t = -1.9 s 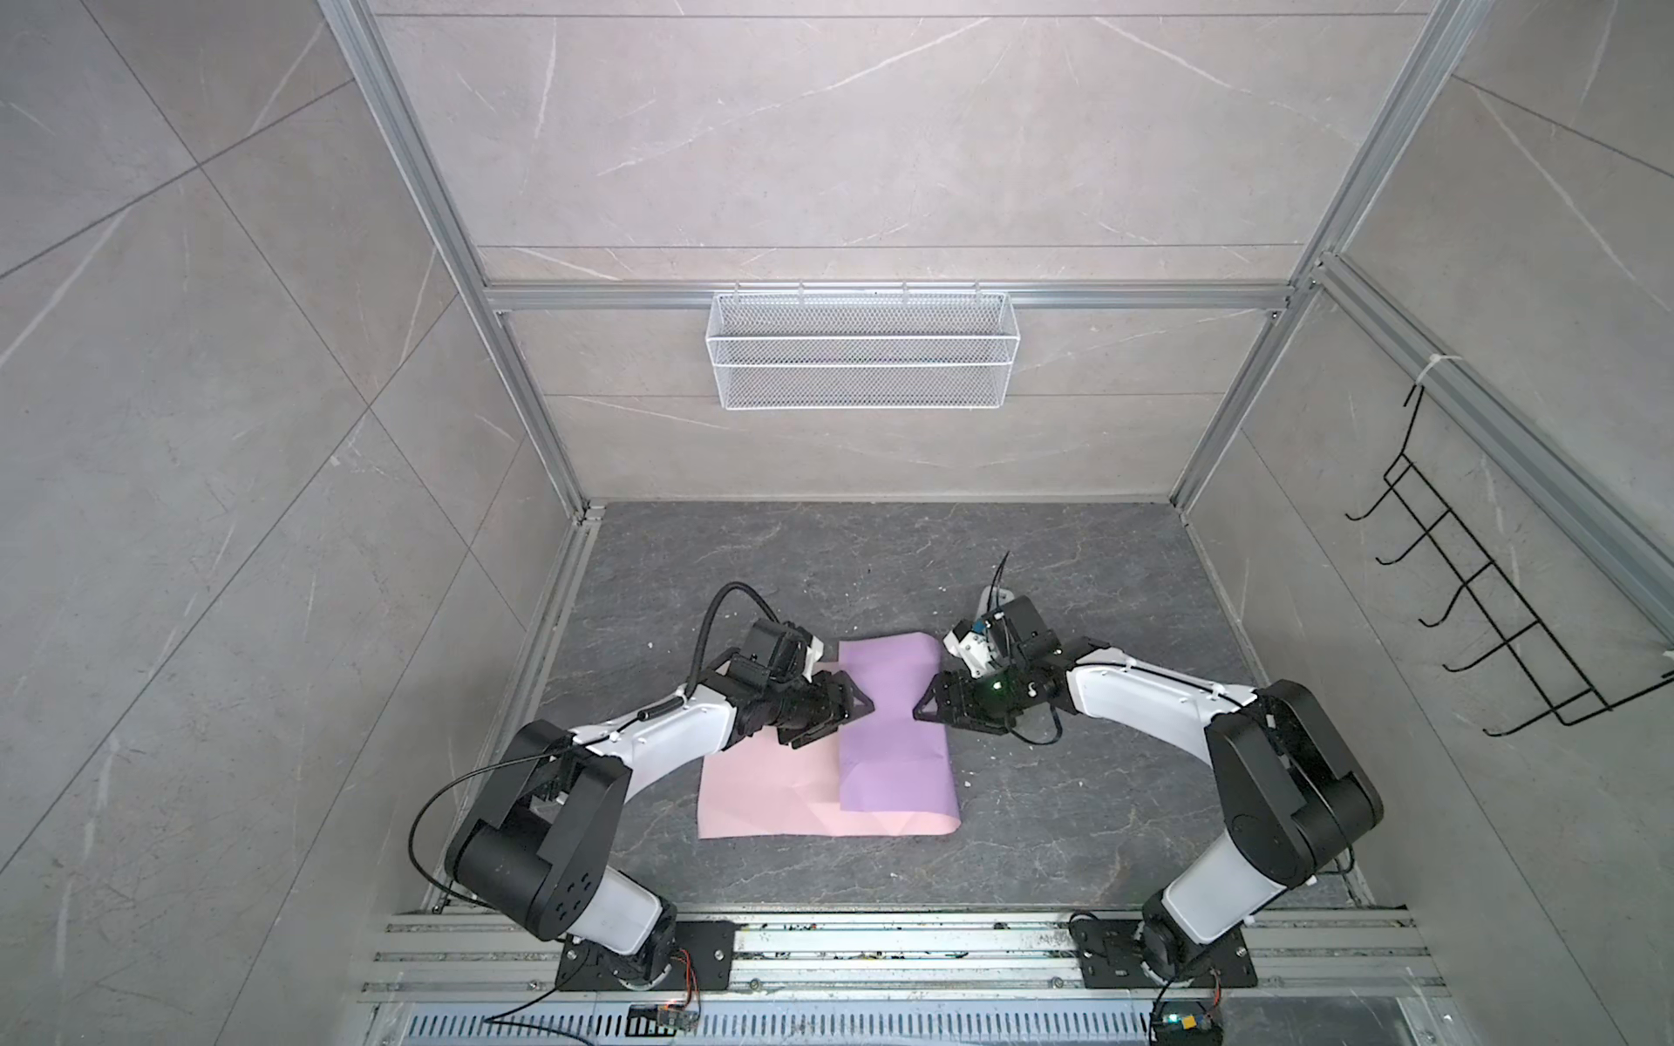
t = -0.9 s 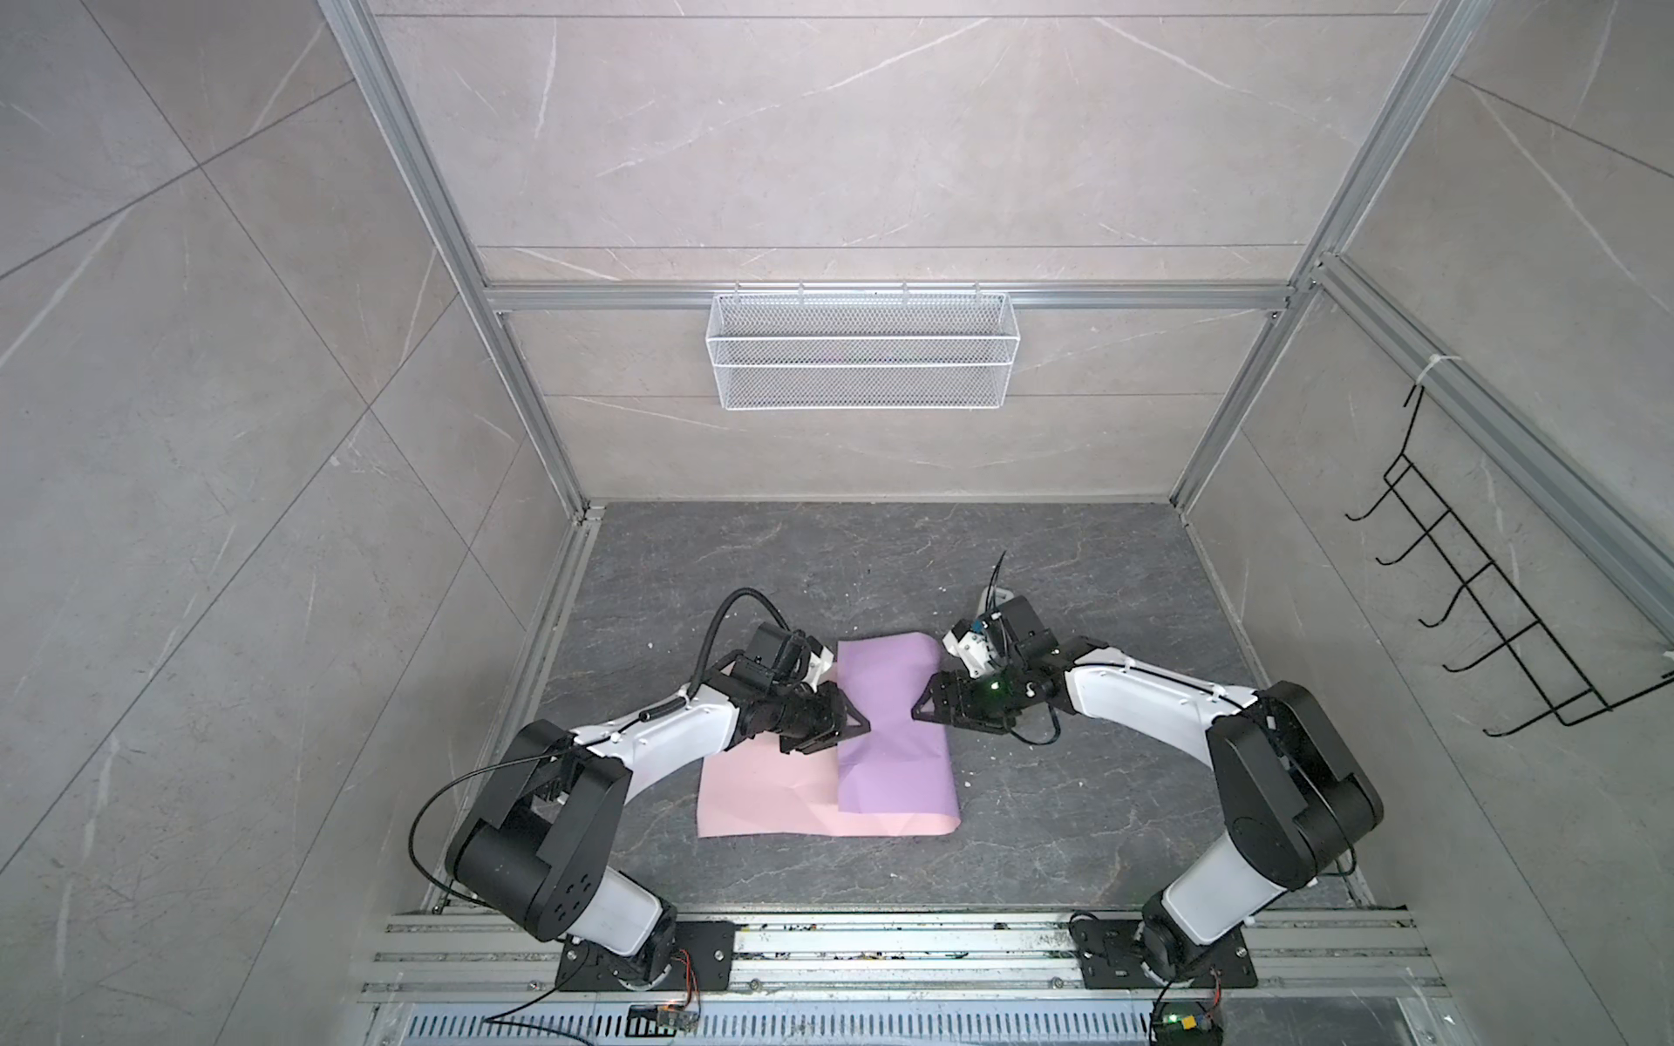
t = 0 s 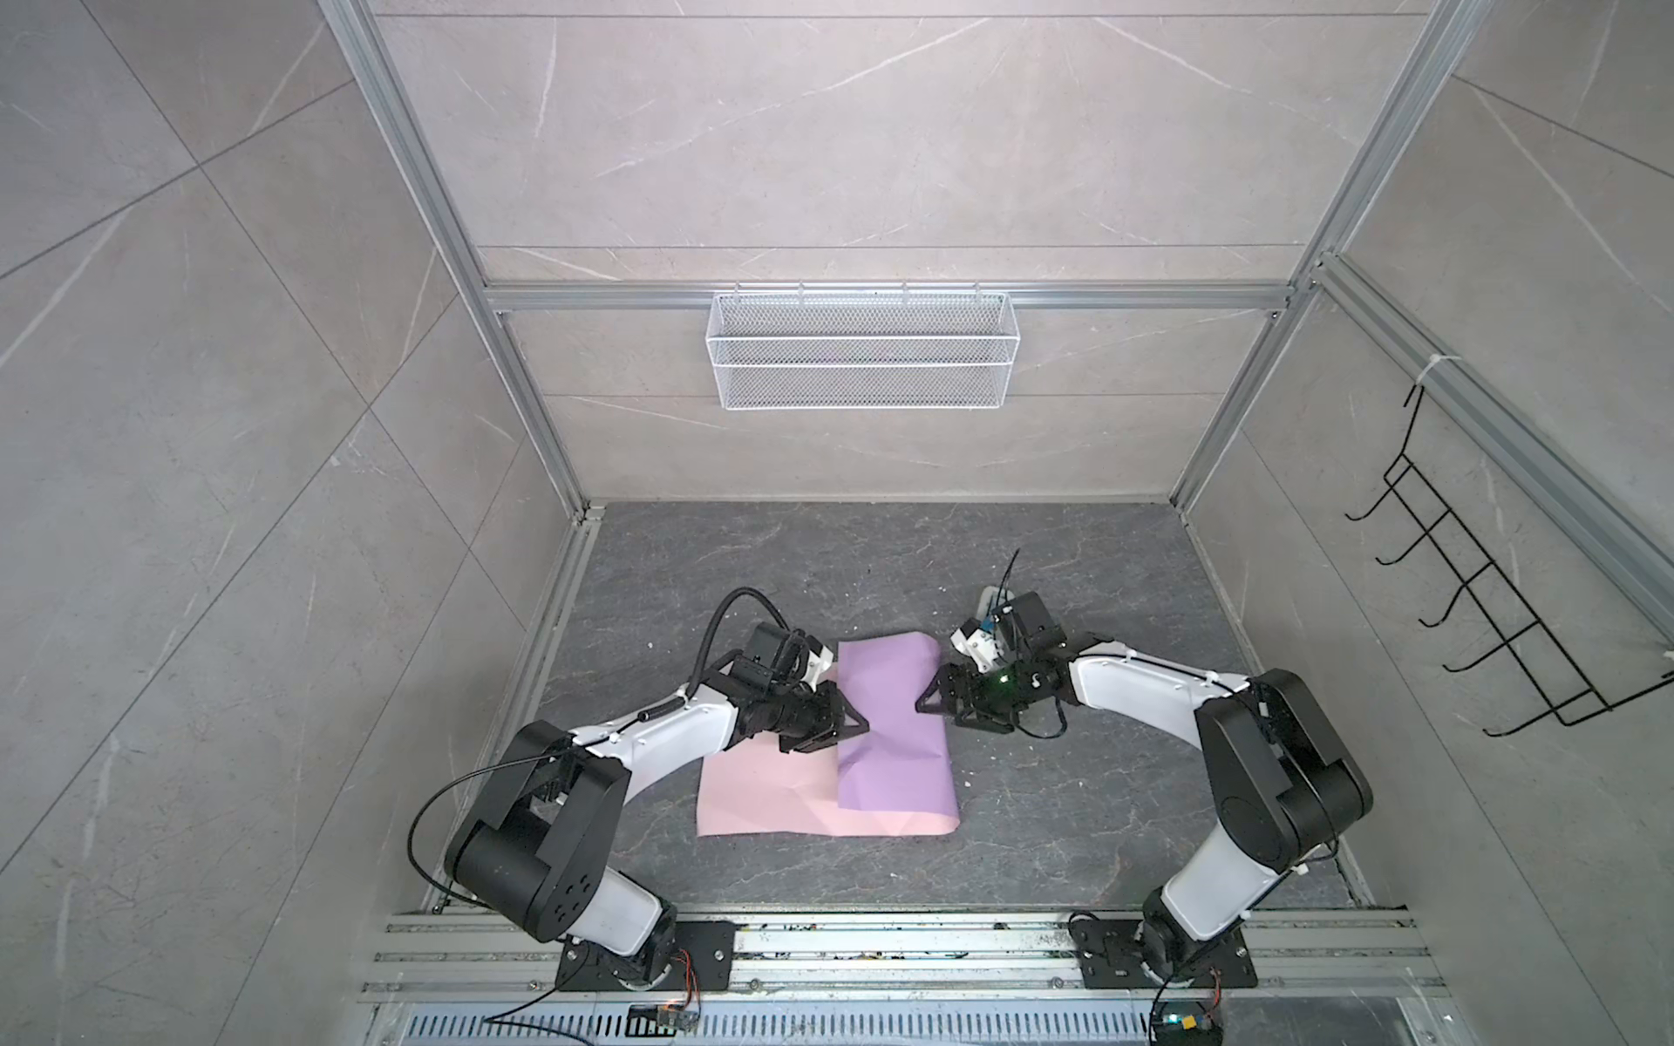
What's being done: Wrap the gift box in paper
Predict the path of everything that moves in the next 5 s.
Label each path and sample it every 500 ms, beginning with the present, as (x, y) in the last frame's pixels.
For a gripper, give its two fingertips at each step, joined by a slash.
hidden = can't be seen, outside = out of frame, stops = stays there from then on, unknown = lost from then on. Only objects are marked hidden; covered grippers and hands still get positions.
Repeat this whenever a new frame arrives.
robot's left gripper: (855, 733)/(868, 728) (837, 736)/(868, 723) (799, 718)/(838, 704) (702, 761)/(748, 726) (705, 786)/(750, 746) (740, 772)/(775, 736) (738, 736)/(769, 701) (734, 715)/(748, 694) (742, 719)/(748, 710) (748, 719)/(751, 716) (776, 692)/(776, 692)

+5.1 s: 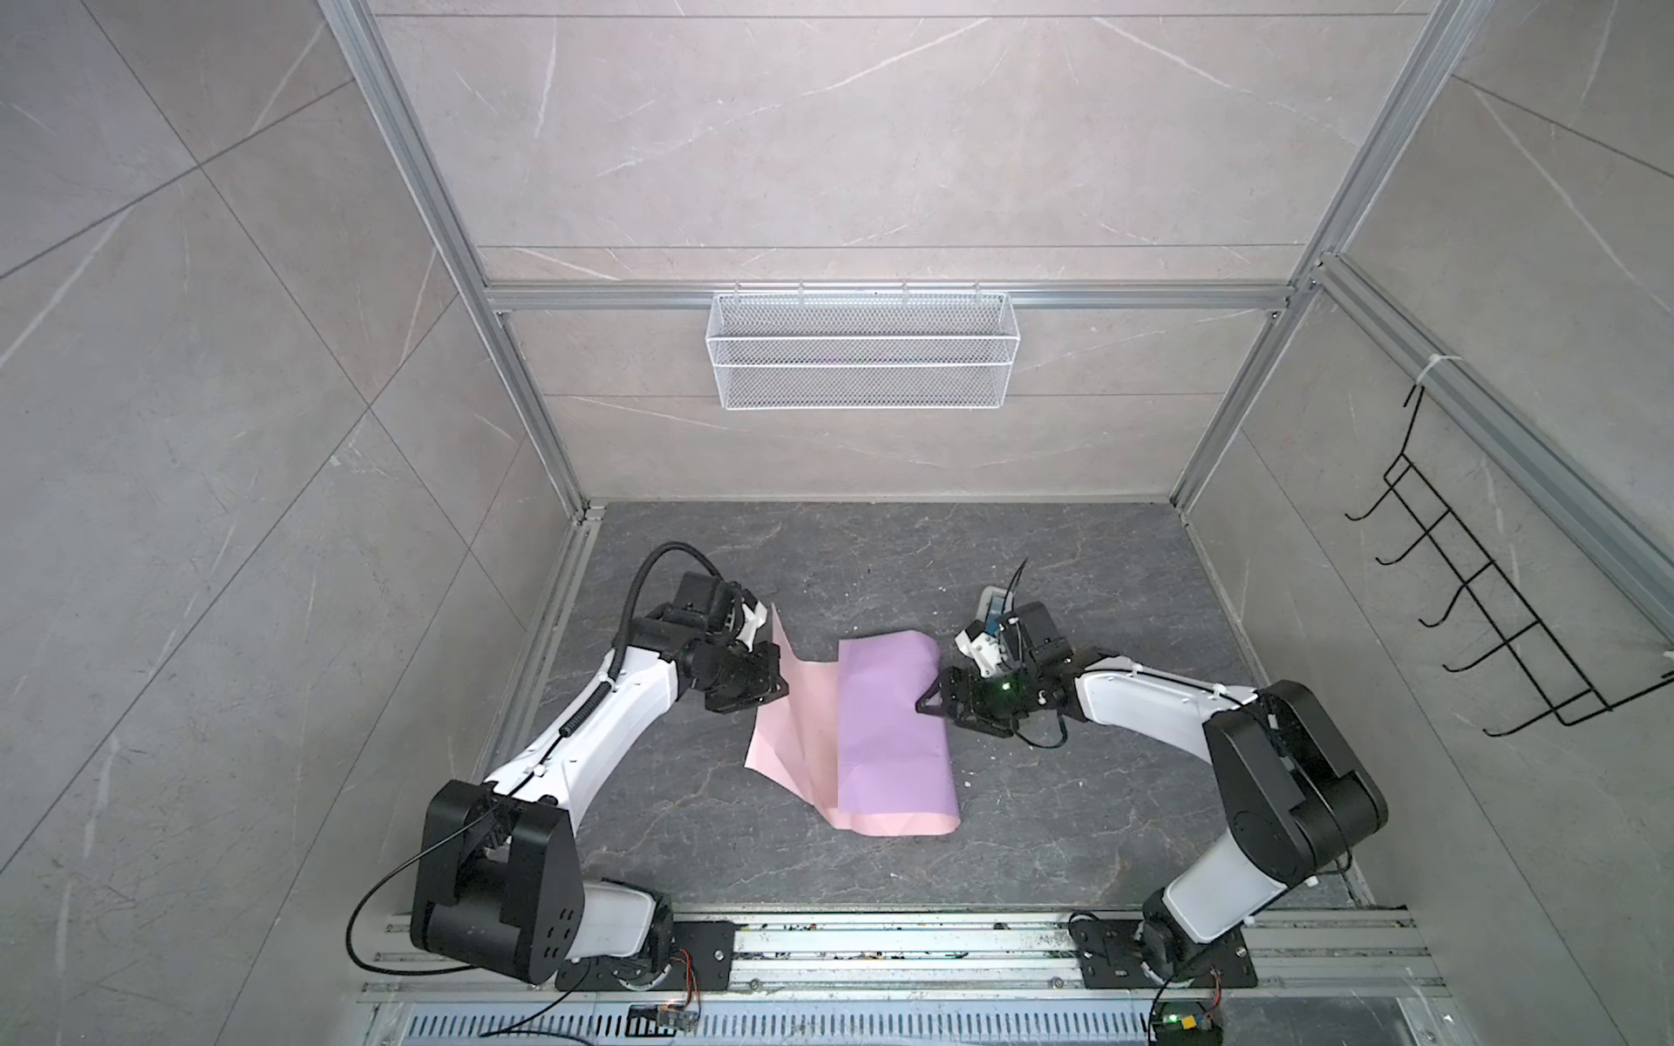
purple and pink wrapping paper: (855, 727) (873, 730) (884, 733) (888, 735) stops
robot's left gripper: (788, 689)/(788, 689) (808, 693)/(808, 693) (850, 704)/(850, 704) (872, 710)/(872, 710) (884, 705)/(885, 706) (905, 703)/(906, 703) stops

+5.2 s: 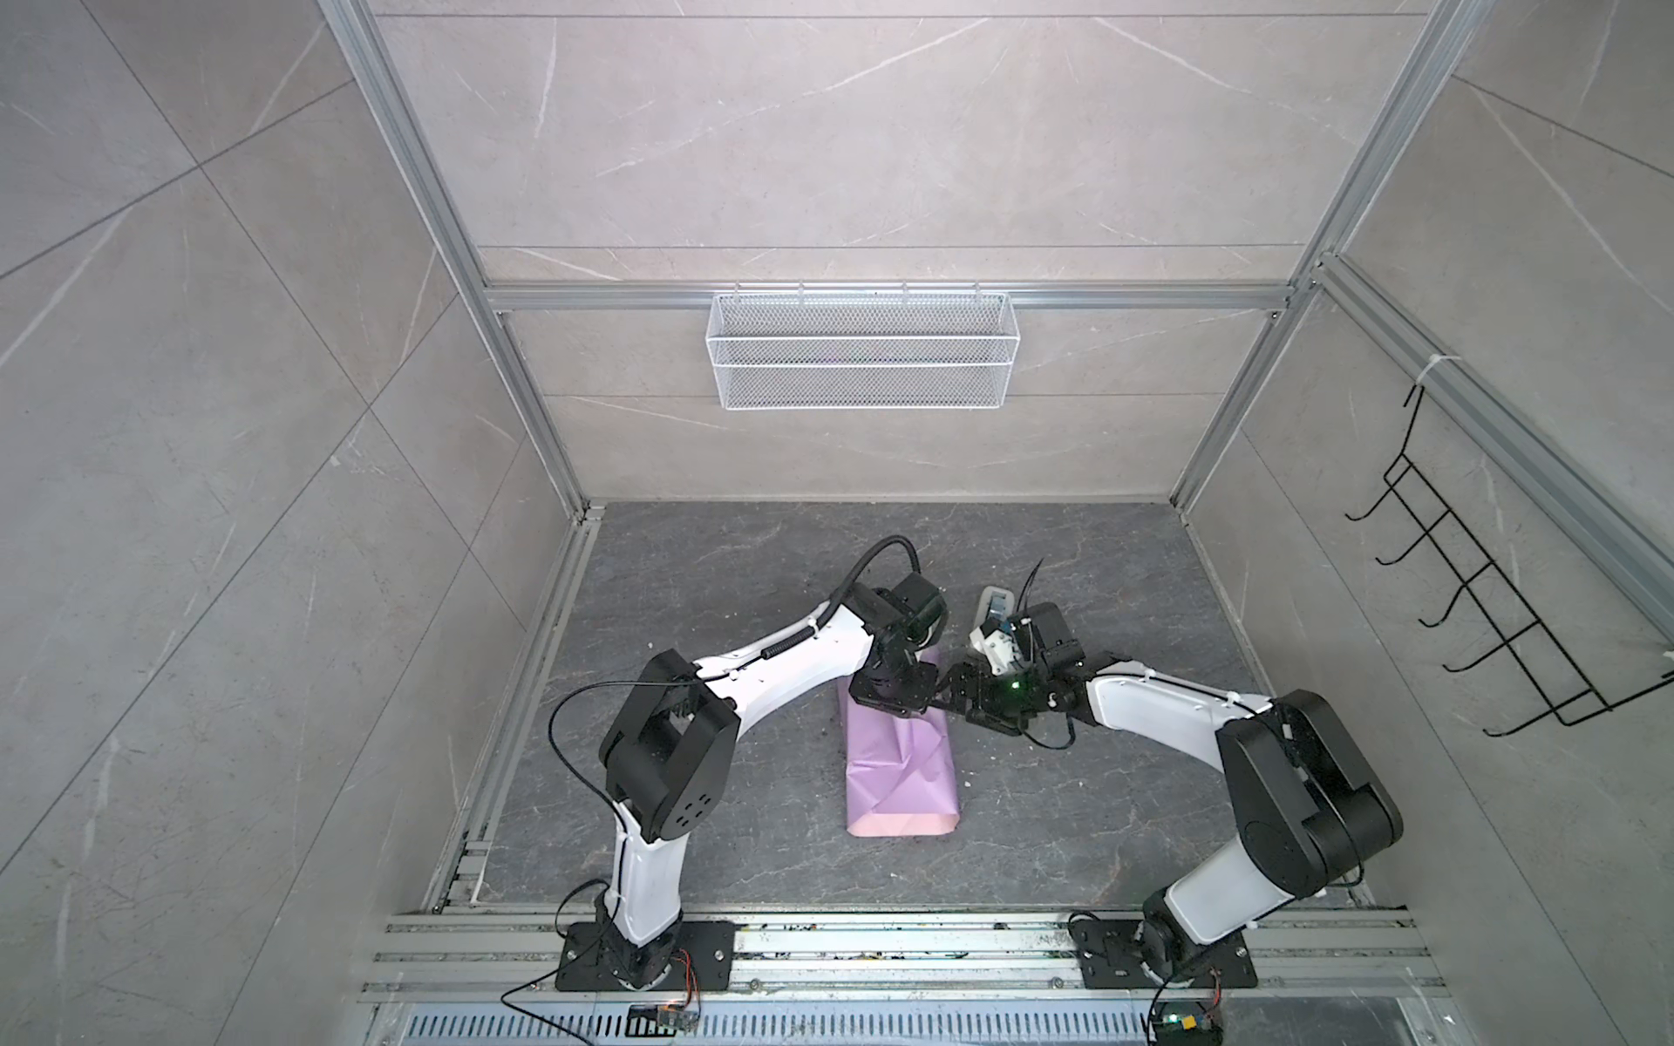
robot's left gripper: (916, 710)/(916, 711) (915, 711)/(930, 714) (914, 711)/(944, 716) (914, 709)/(954, 715) (914, 709)/(958, 715) (914, 709)/(958, 715) (902, 696)/(947, 705) (826, 703)/(870, 697) (841, 718)/(882, 712) stops
robot's right gripper: (929, 703)/(967, 718) (929, 703)/(967, 719) (930, 700)/(969, 715) (956, 689)/(997, 710) (937, 670)/(973, 691) (929, 685)/(964, 704) (929, 687)/(963, 703) (929, 686)/(962, 703) (929, 686)/(962, 703) (930, 698)/(970, 709) (910, 712)/(950, 709)

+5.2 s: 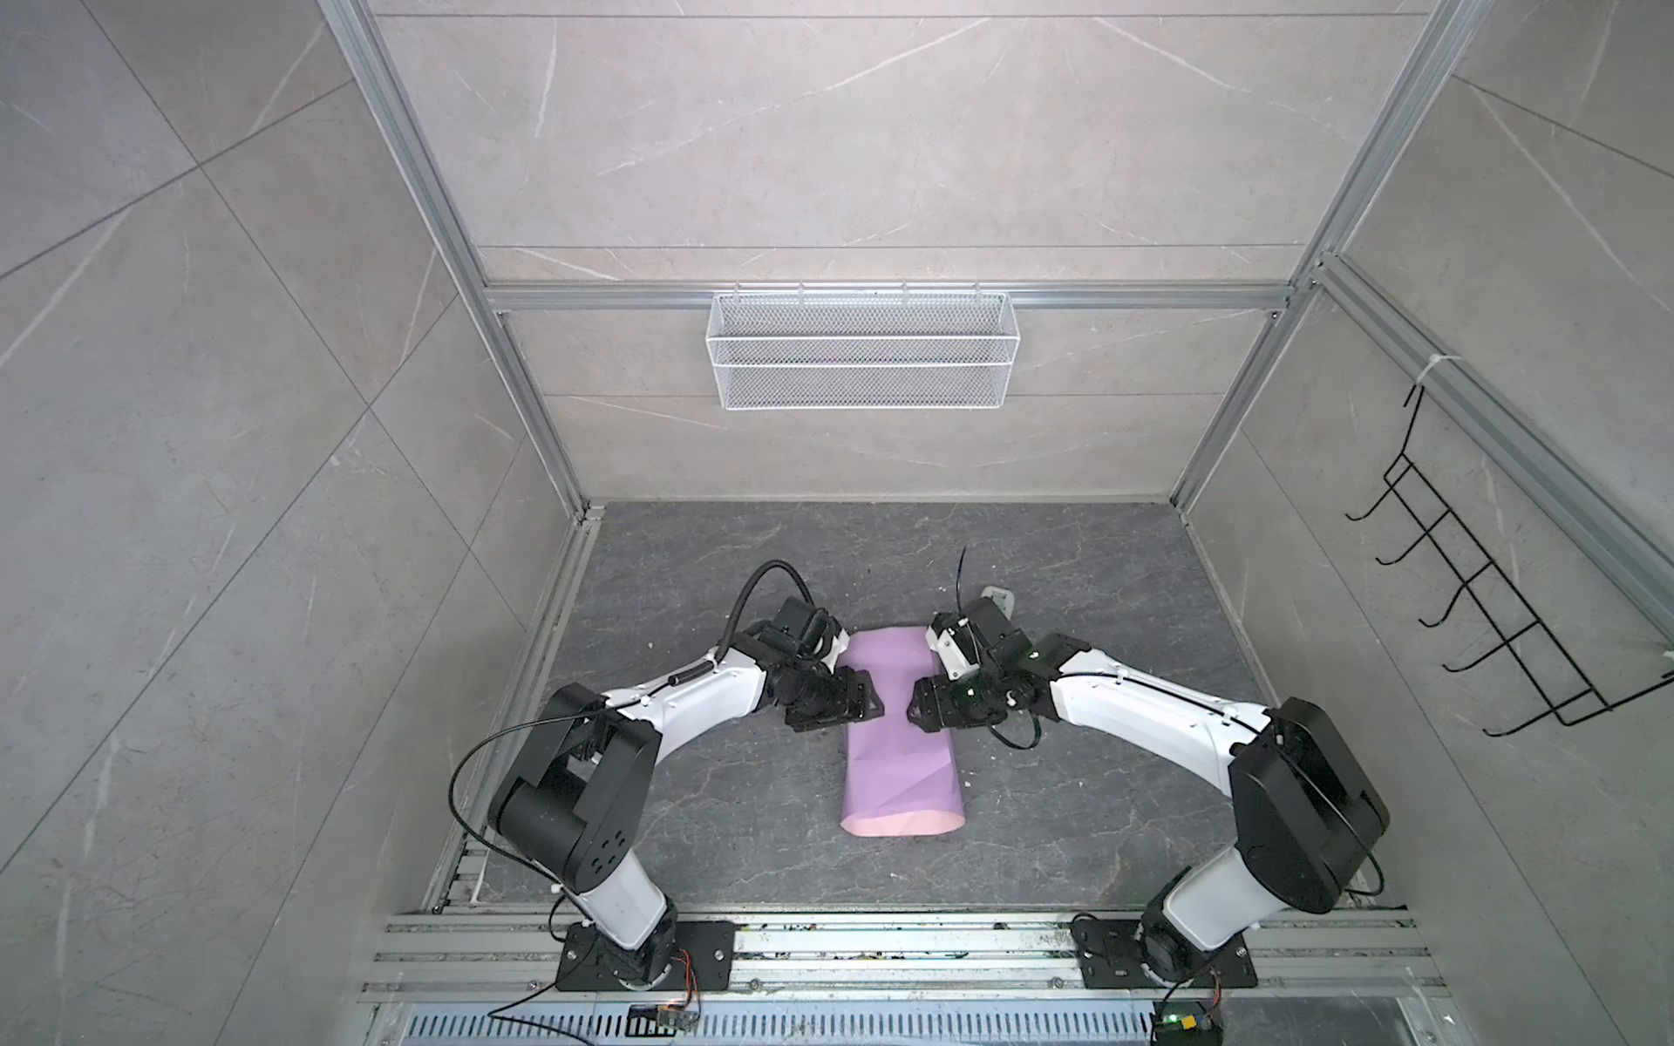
robot's left gripper: (844, 718)/(884, 713) (844, 717)/(885, 711) (839, 713)/(878, 708) (849, 718)/(884, 713) (850, 717)/(885, 713) (847, 716)/(886, 712) (839, 698)/(879, 691) (842, 673)/(887, 660) (855, 673)/(900, 657) (855, 670)/(900, 654) (836, 693)/(883, 679)

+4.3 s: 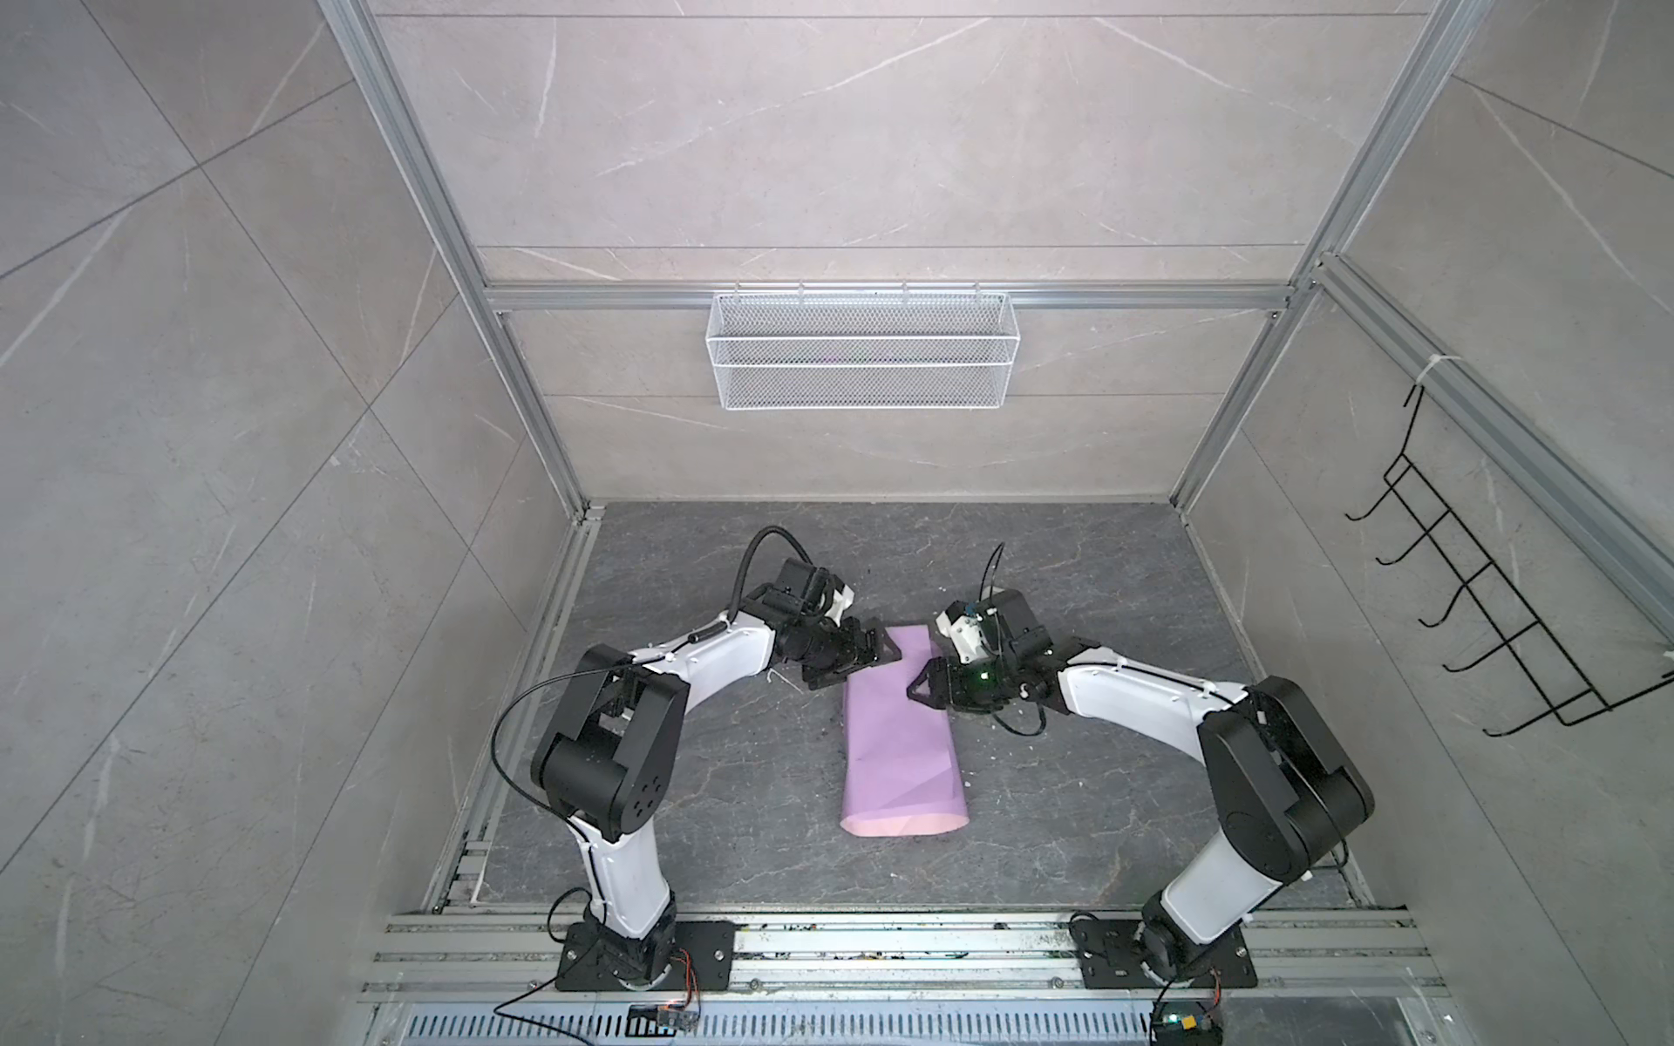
robot's left gripper: (860, 670)/(904, 654) (842, 679)/(888, 664) (832, 715)/(878, 701) stops
robot's right gripper: (911, 695)/(939, 698) (911, 695)/(939, 698) (911, 695)/(939, 698) (917, 700)/(955, 703) (921, 720)/(965, 720) (925, 723)/(966, 722) (925, 723)/(966, 722) (927, 724)/(968, 723) (916, 700)/(958, 700) stops

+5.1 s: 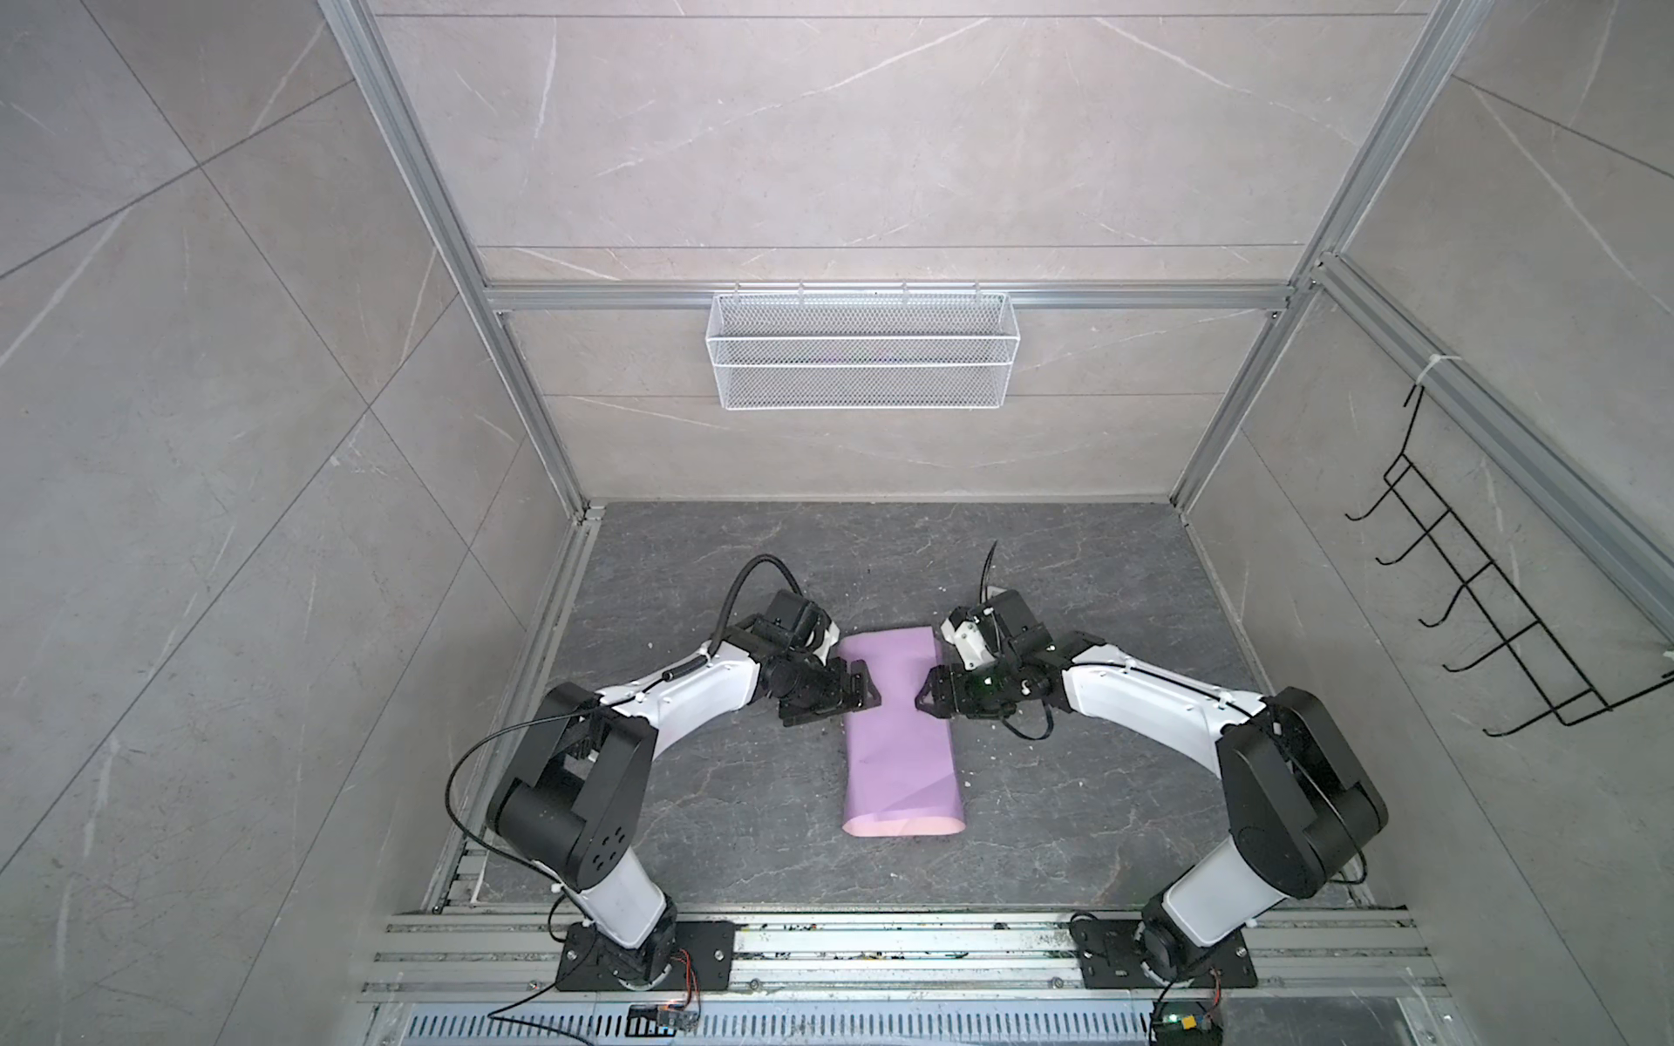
robot's right gripper: (919, 705)/(957, 706) (929, 700)/(970, 703) (985, 622)/(1016, 641) (987, 616)/(1006, 633) (982, 619)/(997, 633) (981, 619)/(994, 633) stops

